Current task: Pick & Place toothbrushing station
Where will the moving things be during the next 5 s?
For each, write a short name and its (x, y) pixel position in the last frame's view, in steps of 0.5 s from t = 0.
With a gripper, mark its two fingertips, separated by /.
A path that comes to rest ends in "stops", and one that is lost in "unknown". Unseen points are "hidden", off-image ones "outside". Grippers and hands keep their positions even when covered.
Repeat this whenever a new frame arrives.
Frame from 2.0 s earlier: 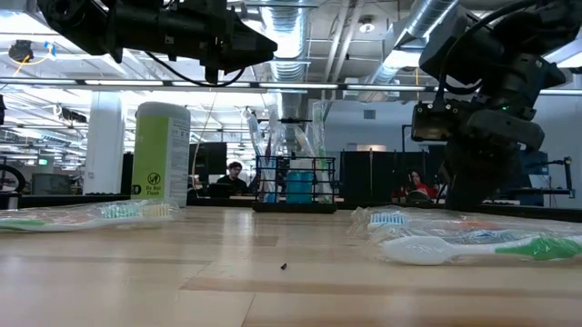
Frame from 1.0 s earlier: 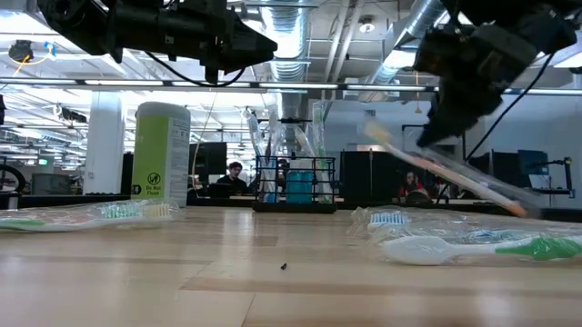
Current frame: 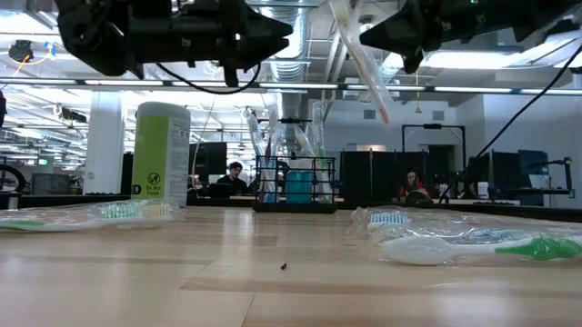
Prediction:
wrapped orange toothbrush: (360, 56) (358, 52) (358, 52) (351, 65) (349, 70) (314, 97) (284, 110) (272, 113) (270, 113) (268, 126) (265, 138)
robot's left gripper: (290, 42)/(293, 31) (330, 41)/(335, 24) (341, 33)/(344, 16) (346, 31)/(348, 24) (347, 38)/(348, 34) (331, 71)/(332, 69) (289, 66)/(292, 65) (279, 82)/(282, 81) (277, 72)/(279, 71) (275, 94)/(277, 93) (268, 111)/(270, 110)
robot's right gripper: (361, 41)/(361, 41) (360, 36)/(360, 36) (358, 39)/(358, 39) (350, 52)/(350, 52) (349, 56)/(349, 56) (351, 66)/(351, 66) stops

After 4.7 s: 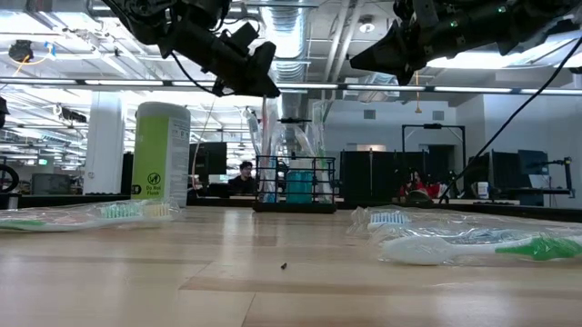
wrapped orange toothbrush: (266, 131) (264, 142) (261, 154) stops
robot's left gripper: (274, 96)/(278, 94) (261, 117)/(265, 116) (260, 124)/(261, 123) (259, 133)/(263, 132) (255, 122)/(264, 119) (247, 107)/(256, 102) (236, 120)/(241, 111) (206, 130)/(206, 119) (169, 184)/(167, 175) (160, 205)/(157, 199) (161, 224)/(159, 222)

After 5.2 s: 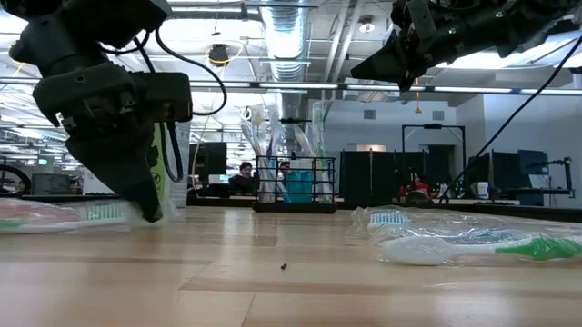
wrapped pink toothbrush: (91, 215) (111, 213) (153, 153) (195, 93) (231, 62) (259, 46) (284, 47) (307, 44) (307, 42) (316, 54) (321, 56)
robot's left gripper: (160, 219)/(159, 218) (182, 207)/(182, 207) (221, 117)/(221, 117) (256, 45)/(256, 45) (277, 7)/(277, 7) outside outside outside outside outside outside
robot's right gripper: (352, 75)/(352, 75) (352, 75)/(352, 75) (352, 75)/(352, 75) (352, 76)/(352, 76) (350, 66)/(350, 66) (349, 54)/(349, 54) (350, 36)/(350, 36) (340, 45)/(339, 49) (331, 22)/(327, 35) (331, 18)/(327, 31) (331, 23)/(328, 32)

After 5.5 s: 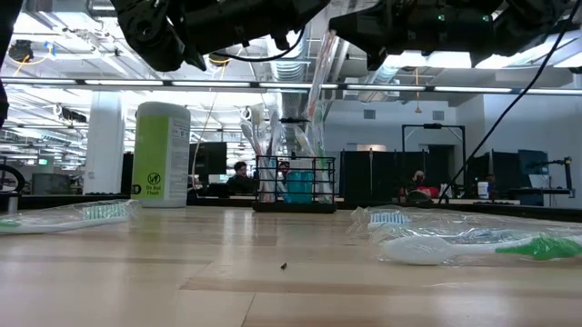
wrapped pink toothbrush: (325, 56) (324, 60) (328, 66) (333, 67) (329, 89) (327, 106) (326, 115) (325, 124) (323, 133) (320, 142) (319, 149)
robot's left gripper: outside outside (322, 5)/outside (295, 19)/(296, 14) (291, 34)/(292, 29) stops
robot's right gripper: (329, 28)/(329, 28) (329, 30)/(329, 30) (331, 44)/(331, 44) (333, 51)/(333, 51) (333, 62)/(333, 62) (326, 86)/(326, 86) (324, 95)/(324, 95) (325, 103)/(325, 103) (323, 114)/(323, 114) (318, 128)/(318, 128) (317, 139)/(317, 139)

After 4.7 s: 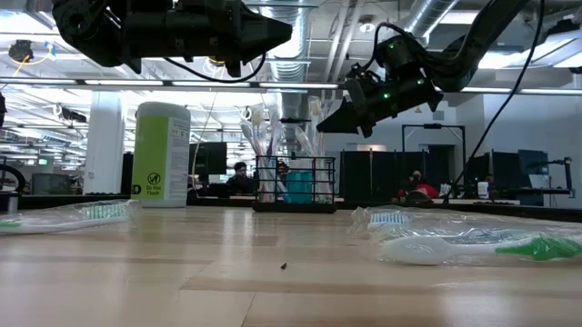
robot's right gripper: (318, 128)/(318, 128) (316, 140)/(316, 140) (316, 140)/(317, 141) (317, 132)/(318, 133) (321, 119)/(322, 121) (326, 127)/(329, 129) (325, 124)/(331, 128) (327, 110)/(331, 114) (337, 87)/(340, 93) (357, 69)/(353, 78) (400, 56)/(382, 72)

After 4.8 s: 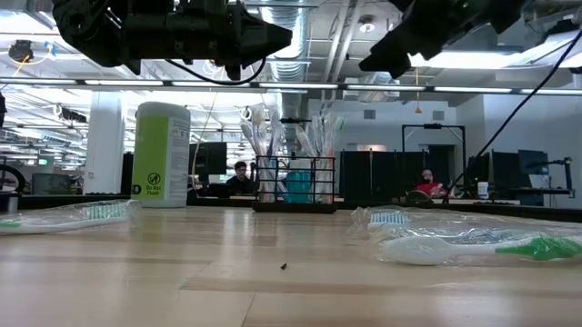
wrapped blue toothbrush: (464, 229) (464, 229) (464, 229) (464, 229) (464, 229) (462, 227) (457, 223) (438, 183) (395, 88) (362, 47) (351, 15)
robot's right gripper: (374, 55)/(363, 68) (441, 64)/(411, 85) (455, 165)/(425, 175) (450, 207)/(425, 211) (445, 203)/(422, 208) (443, 235)/(421, 236) (433, 235)/(431, 235) (391, 191)/(391, 191) (359, 69)/(359, 69) (334, 12)/(334, 12) outside

